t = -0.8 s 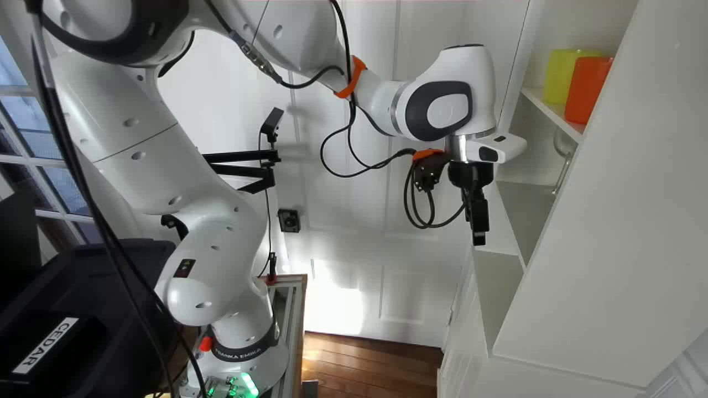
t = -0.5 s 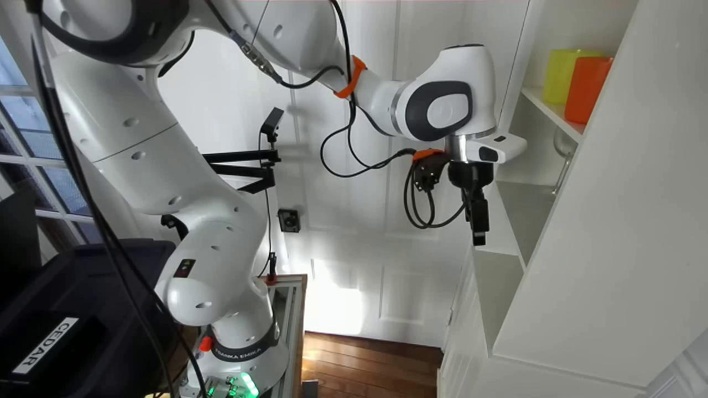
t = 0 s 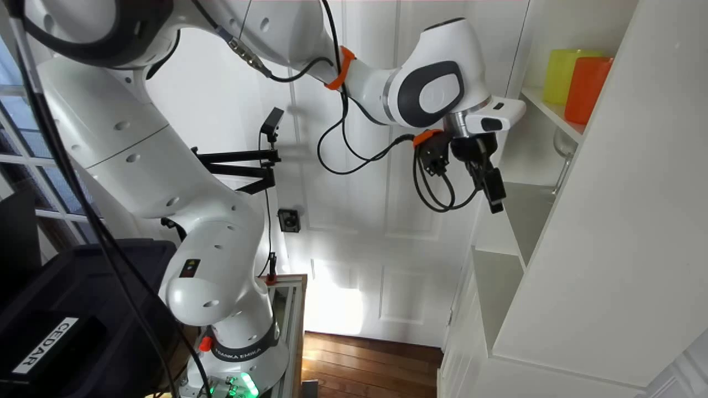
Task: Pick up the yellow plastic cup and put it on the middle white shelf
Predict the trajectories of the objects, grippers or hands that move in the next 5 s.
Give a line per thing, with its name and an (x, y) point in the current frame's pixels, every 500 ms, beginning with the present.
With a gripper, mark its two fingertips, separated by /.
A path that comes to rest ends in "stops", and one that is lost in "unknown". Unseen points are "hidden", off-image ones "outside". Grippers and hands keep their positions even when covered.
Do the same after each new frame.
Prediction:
gripper: (496, 210)/(481, 190) (483, 171)/(465, 151) (476, 142)/(460, 123) (482, 140)/(466, 121) (504, 91)/(492, 68) (513, 71)/(512, 41) (532, 71)/(537, 37) (541, 79)/(551, 43) (546, 84)/(562, 47) (551, 87)/(562, 65) (559, 78)/(560, 75)

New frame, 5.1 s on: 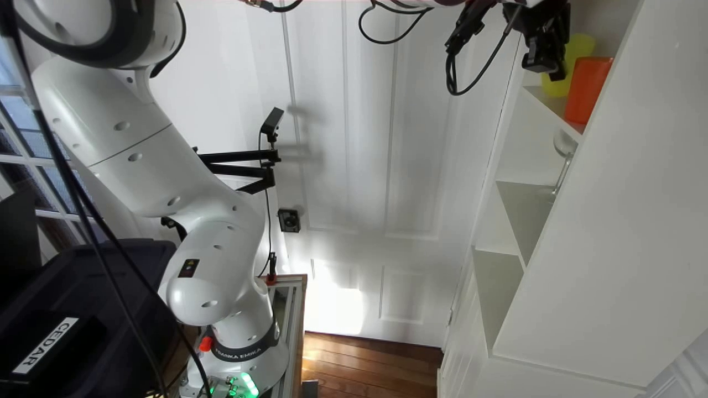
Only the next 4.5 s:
yellow plastic cup: (564, 64) (528, 60) (485, 69) (456, 122) (455, 172) (466, 190) (502, 200) (533, 204) (538, 209) (537, 209)
gripper: (559, 77)/(560, 75) (543, 70)/(543, 69) (493, 69)/(492, 68) (452, 132)/(451, 130) (466, 186)/(465, 184) (470, 200)/(469, 198) (498, 215)/(498, 213) (522, 218)/(523, 216) (522, 227)/(527, 218) (516, 233)/(532, 205)

